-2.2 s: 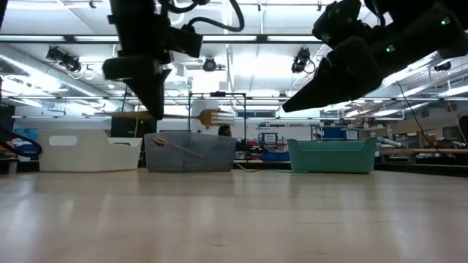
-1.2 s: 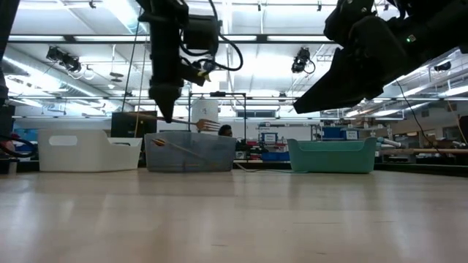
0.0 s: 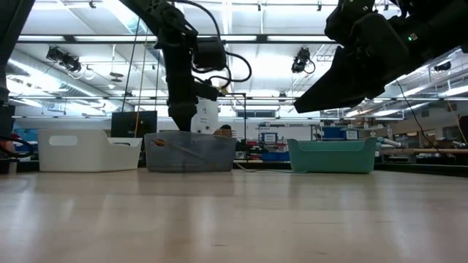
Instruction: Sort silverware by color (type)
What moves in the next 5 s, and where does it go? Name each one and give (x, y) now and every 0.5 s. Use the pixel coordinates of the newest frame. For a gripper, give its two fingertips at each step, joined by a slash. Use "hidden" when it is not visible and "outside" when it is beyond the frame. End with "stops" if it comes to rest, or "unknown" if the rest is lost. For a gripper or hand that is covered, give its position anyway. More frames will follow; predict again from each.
wooden fork: (192, 134) (194, 136) (196, 139) (193, 146) (191, 147) (185, 136) (179, 127) (179, 135) (183, 147) (184, 152) (184, 153)
robot's left gripper: (188, 136)/(188, 138) (192, 130)/(192, 133) (197, 134)/(197, 135) (192, 148)/(192, 150) (192, 149)/(192, 149) (183, 145)/(183, 146) (178, 130)/(178, 130) (174, 145)/(174, 145) (180, 148)/(180, 148) (199, 128)/(199, 129) (247, 115)/(247, 117)
robot's right gripper: (297, 106)/(298, 110) (297, 106)/(298, 109) (298, 106)/(298, 110) (297, 106)/(298, 110) (298, 106)/(298, 109) (296, 104)/(296, 107) (291, 102)/(292, 104) (287, 102)/(288, 104) (287, 101)/(288, 103) (288, 102)/(288, 104) (309, 117)/(312, 117)

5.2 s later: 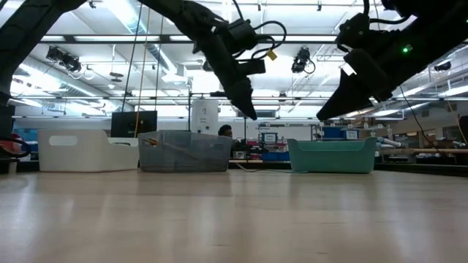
robot's left gripper: (254, 117)/(255, 119) (257, 120)/(259, 122) (249, 124)/(250, 124) (254, 118)/(254, 119) (246, 133)/(245, 134) (231, 134)/(231, 135) (221, 138)/(222, 140) (222, 138)/(224, 140) (216, 142)/(217, 143) (212, 142)/(211, 141) (213, 141)/(212, 141)
robot's right gripper: (319, 117)/(322, 117) (325, 125)/(328, 125) (327, 133)/(329, 133) (336, 139)/(336, 138) (323, 128)/(323, 128) (294, 118)/(294, 118) (283, 131)/(284, 131) (272, 147)/(275, 148) (260, 157)/(264, 156) (259, 164)/(262, 162) (264, 170)/(266, 168)

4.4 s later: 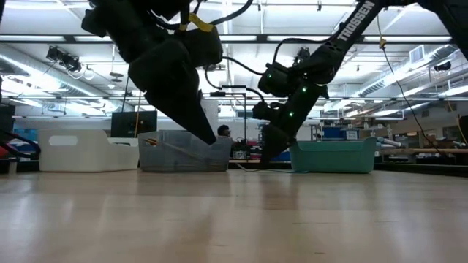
metal fork with teal handle: (270, 170) (269, 170) (269, 170) (268, 167) (267, 163) (265, 159) (254, 145) (244, 131) (241, 128) (244, 133) (245, 122)
green plastic bin: (332, 156) (329, 155) (326, 155) stops
robot's left gripper: (212, 142)/(212, 142) (213, 141)/(212, 141) (209, 144)/(208, 143) (200, 150)/(198, 150) (197, 151)/(195, 152) (197, 150)/(194, 153) (219, 130)/(210, 142) (241, 113)/(234, 125) (241, 108)/(234, 121) (233, 104)/(227, 117) (223, 92)/(220, 102)
robot's right gripper: (260, 164)/(263, 162) (262, 168)/(264, 167) (267, 171)/(267, 170) (267, 171)/(267, 171) (267, 166)/(267, 166) (264, 157)/(264, 157) (254, 151)/(254, 151) (237, 127)/(237, 127) (225, 121)/(226, 122) (238, 133)/(238, 133) (240, 120)/(241, 120)

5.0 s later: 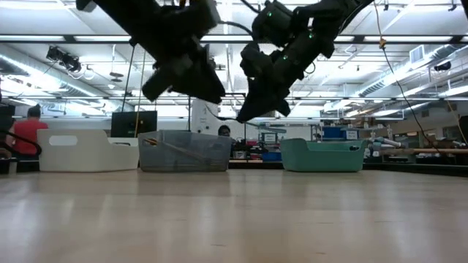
metal fork with teal handle: (245, 122) (247, 110) (246, 102) (240, 91) (241, 80) (249, 72) (244, 59) (240, 58) (236, 56) (225, 64) (201, 77)
robot's left gripper: (223, 92)/(220, 102) (208, 89)/(205, 98) (202, 99)/(201, 105) (214, 89)/(218, 88) (223, 75)/(229, 72) (234, 68)/(239, 63) (242, 42)/(245, 36) (242, 36)/(245, 29) (243, 35)/(244, 34) (240, 55)/(240, 55) (209, 70)/(209, 69)
robot's right gripper: (240, 120)/(241, 120) (242, 108)/(242, 108) (243, 100)/(243, 100) (235, 87)/(235, 87) (239, 77)/(239, 77) (248, 69)/(248, 69) (242, 50)/(242, 50) (241, 41)/(241, 42) (241, 41)/(241, 41) (246, 49)/(248, 50) (243, 77)/(245, 80)

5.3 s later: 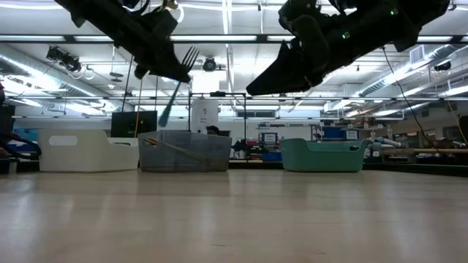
metal fork with teal handle: (179, 85) (155, 87) (129, 100) (104, 120) hidden hidden hidden hidden hidden hidden hidden
robot's left gripper: (191, 79)/(191, 79) (172, 77)/(173, 77) (138, 97)/(139, 97) (117, 121)/(117, 121) (109, 134)/(110, 134) (114, 128)/(119, 128) (139, 117)/(142, 115) (166, 68)/(167, 66) (173, 58)/(173, 57) (156, 46)/(156, 45) (144, 44)/(144, 44)
robot's right gripper: (249, 88)/(251, 91) (252, 93)/(254, 95) (252, 93)/(254, 95) (252, 93)/(254, 95) (252, 93)/(254, 95) (252, 93)/(254, 95) (255, 100)/(257, 101) (275, 85)/(276, 88) (298, 72)/(298, 75) (312, 52)/(313, 55) (334, 67)/(334, 70)

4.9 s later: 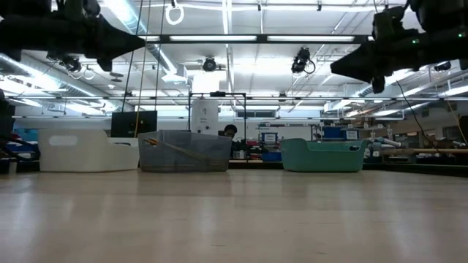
robot's left gripper: (146, 42)/(146, 41) (137, 48)/(137, 47) (137, 52)/(137, 52) stops
robot's right gripper: (330, 67)/(330, 70) (346, 65)/(347, 69) (348, 71)/(348, 75) stops

